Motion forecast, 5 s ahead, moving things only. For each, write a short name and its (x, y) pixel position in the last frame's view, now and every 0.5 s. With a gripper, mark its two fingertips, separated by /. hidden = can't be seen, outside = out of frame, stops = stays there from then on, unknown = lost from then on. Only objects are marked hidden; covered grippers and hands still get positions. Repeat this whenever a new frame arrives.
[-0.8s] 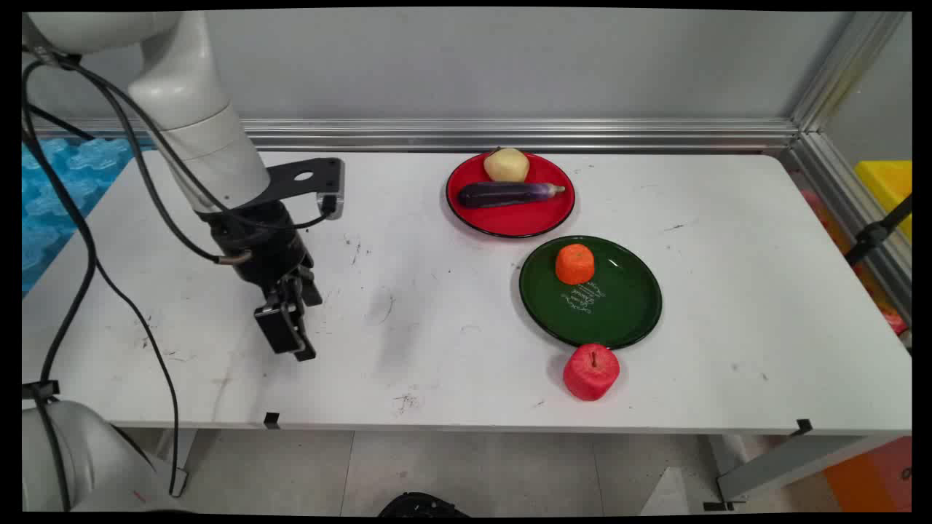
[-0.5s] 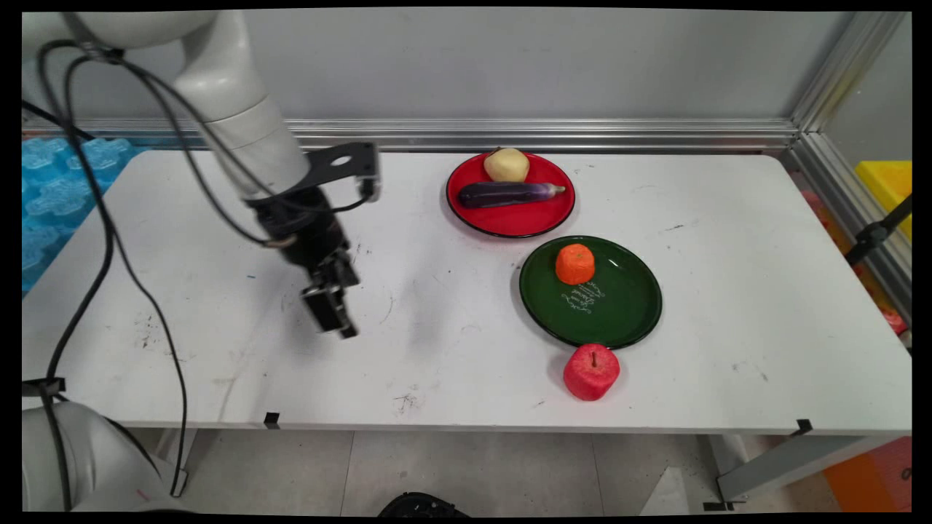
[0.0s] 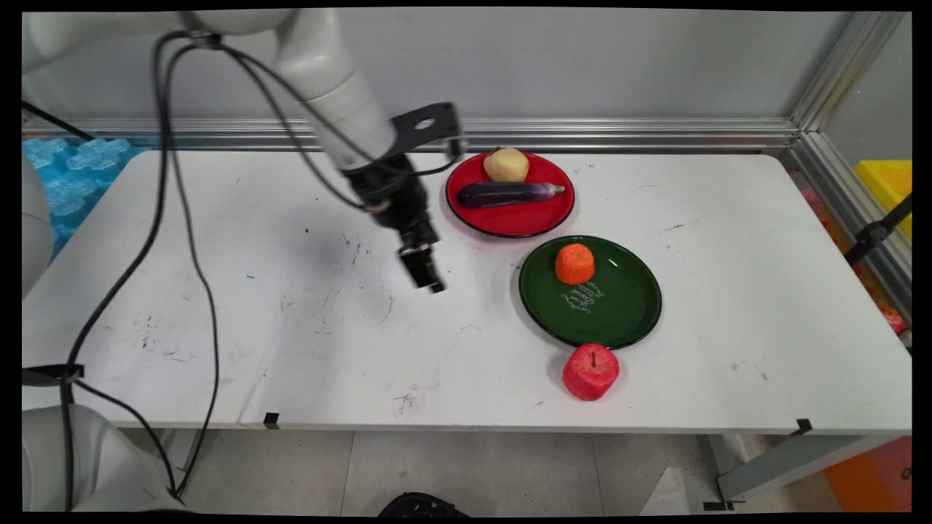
orange fruit: (575, 263) (575, 263) (575, 263) (575, 263) (575, 263) (572, 253) (568, 237) (563, 220) (535, 197) (515, 195) (510, 204)
robot gripper: (437, 290)/(431, 243) (534, 262)/(523, 220) (571, 266)/(557, 225) (585, 274)/(572, 236) (585, 281)/(574, 247) (580, 271)/(571, 241) (573, 252)/(565, 225) (566, 232)/(560, 208) (539, 209)/(532, 185) (518, 207)/(512, 183) (512, 216)/(509, 192)

